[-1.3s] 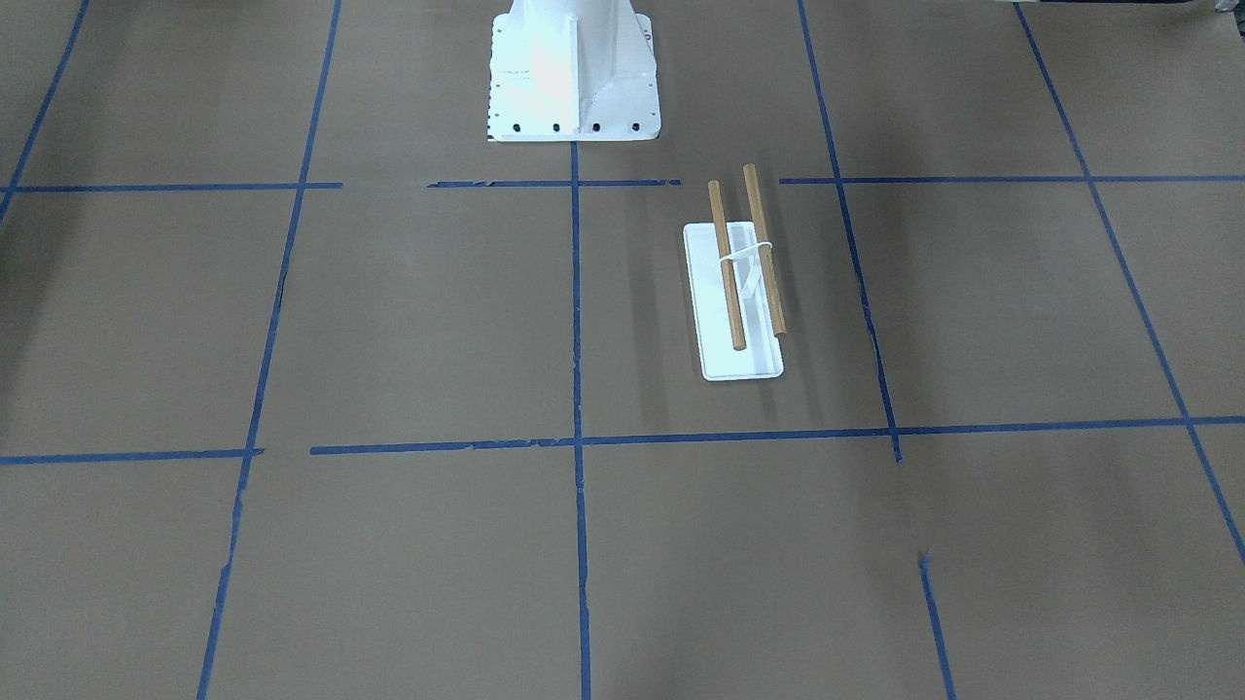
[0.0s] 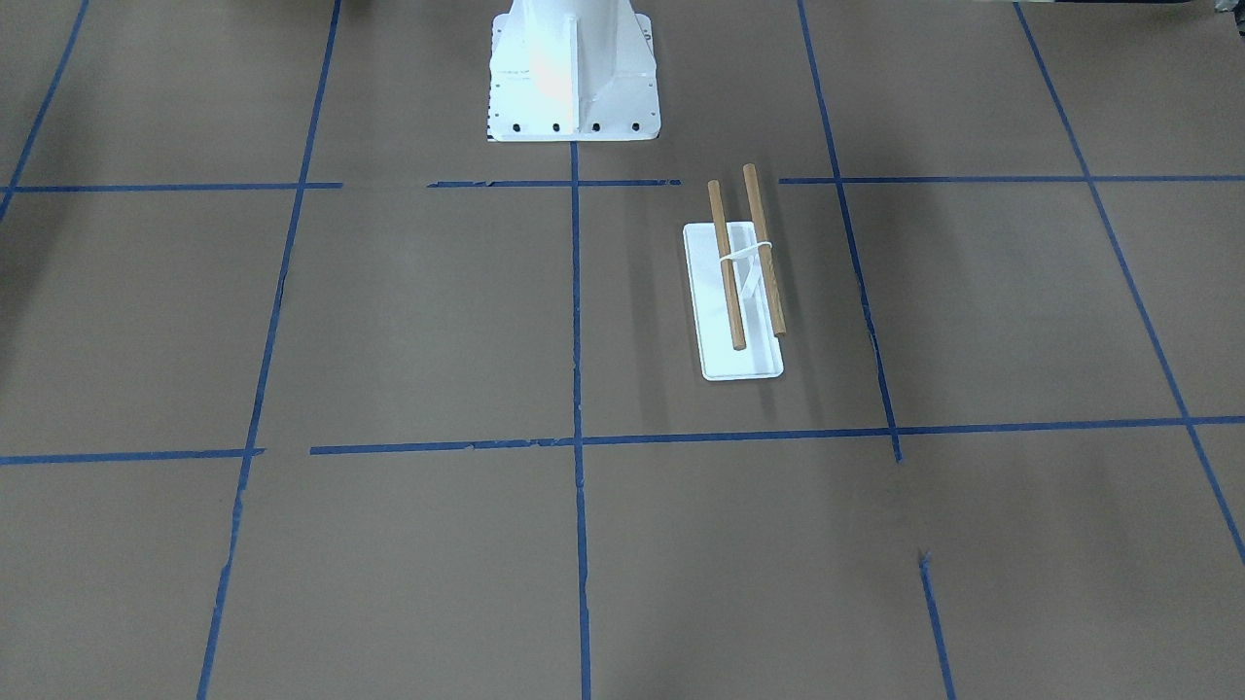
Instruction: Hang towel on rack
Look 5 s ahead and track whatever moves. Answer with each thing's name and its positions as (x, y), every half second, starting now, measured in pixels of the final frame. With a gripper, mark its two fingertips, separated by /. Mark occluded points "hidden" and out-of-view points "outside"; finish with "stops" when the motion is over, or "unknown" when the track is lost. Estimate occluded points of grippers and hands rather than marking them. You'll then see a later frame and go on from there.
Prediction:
robot's left gripper: outside outside outside outside outside outside outside outside outside outside/(1189, 320) (1081, 336)/(1029, 320)
robot's right gripper: outside outside outside outside outside outside outside outside outside (30, 412)/(24, 414) (281, 376)/(277, 379)

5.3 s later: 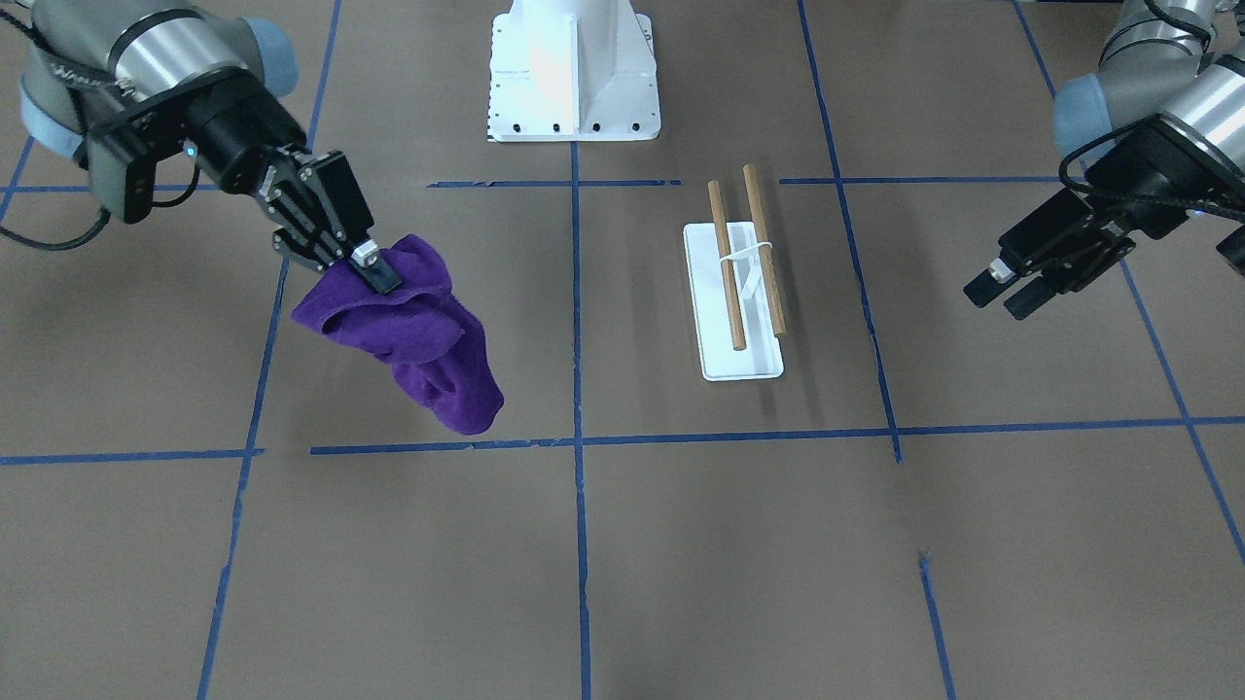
purple towel: (408, 332) (473, 249) (535, 169) (540, 163) (544, 157) (549, 150) (552, 142) (551, 131) (552, 129) (560, 164) (567, 199)
robot's left gripper: (1004, 313)/(968, 300) (839, 263)/(814, 259) (732, 234)/(708, 237) (664, 209)/(632, 208) (623, 205)/(585, 203) (602, 201)/(561, 197) (593, 200)/(552, 196) (571, 209)/(556, 208) (566, 207)/(565, 207) stops
robot's right gripper: (395, 287)/(391, 291) (490, 147)/(488, 154) (515, 114)/(514, 122) (525, 108)/(524, 116) (532, 102)/(530, 110) (545, 96)/(543, 104) (549, 82)/(547, 91) (552, 67)/(549, 76) (549, 51)/(547, 63) outside/(515, 73) outside/(422, 77)

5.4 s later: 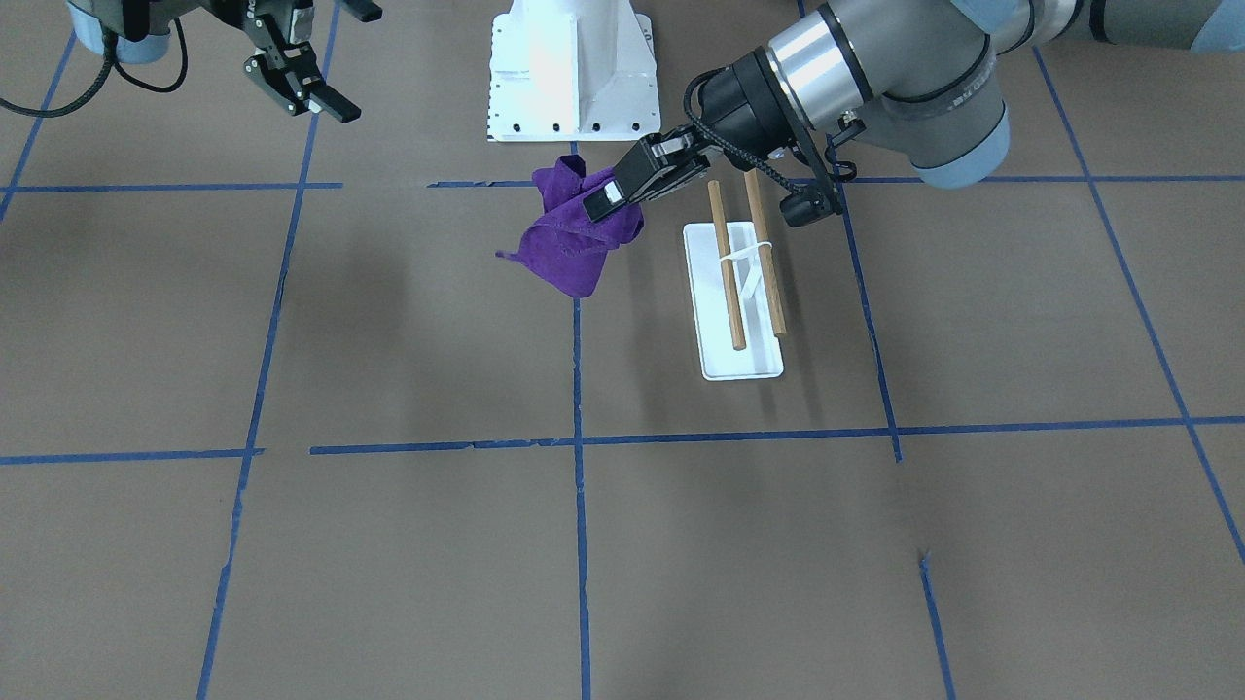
purple towel: (574, 229) (592, 244) (611, 259) (653, 276) (719, 294) (744, 292) stops
robot's left gripper: (588, 211)/(586, 211) (634, 194)/(633, 193) (615, 205)/(614, 203) (671, 235)/(670, 233) (750, 264)/(748, 263) (804, 258)/(802, 257) (821, 264)/(818, 263) (844, 275)/(815, 263) (879, 279)/(823, 263) (921, 294)/(854, 286) (1013, 319)/(933, 311)
robot's right gripper: (372, 21)/(353, 114) (273, 137)/(229, 203) (207, 227)/(136, 264) (151, 263)/(63, 286) (119, 275)/(25, 289) (107, 270)/(14, 285) (96, 267)/(3, 282) (86, 267)/outside (14, 266)/outside outside outside

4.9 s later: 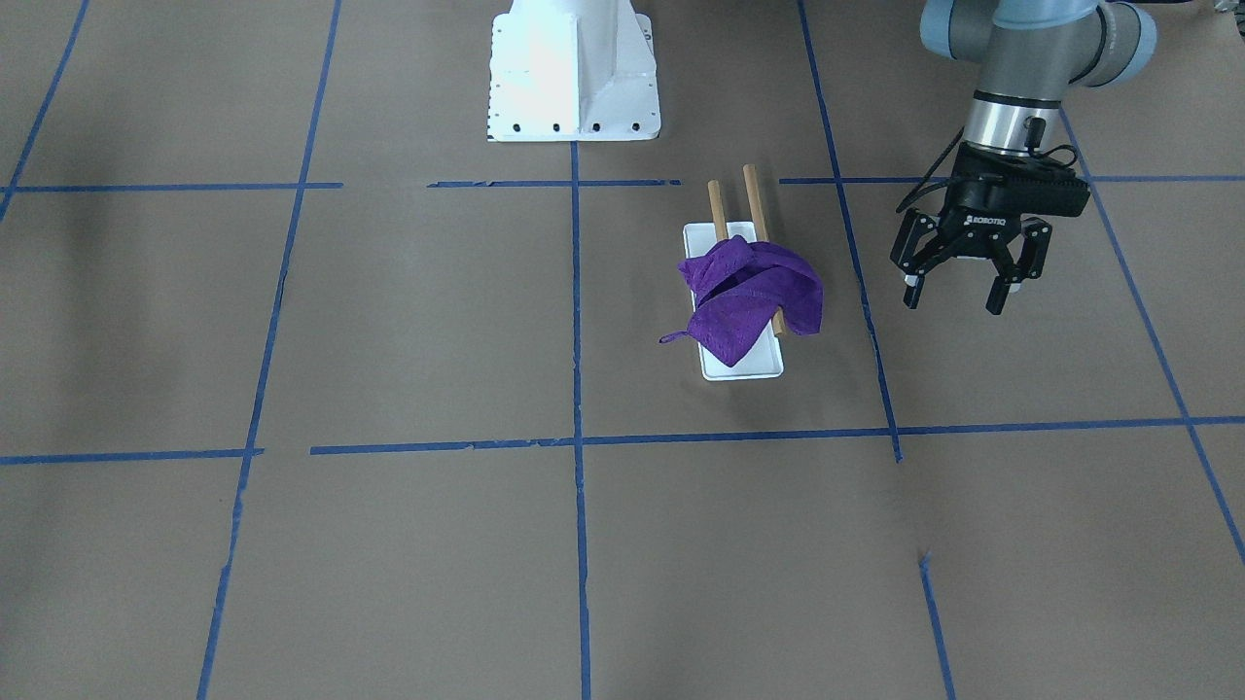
robot's left gripper: (989, 314)/(912, 307) (1116, 332)/(1027, 320) outside/(1185, 301) outside outside outside outside outside stops

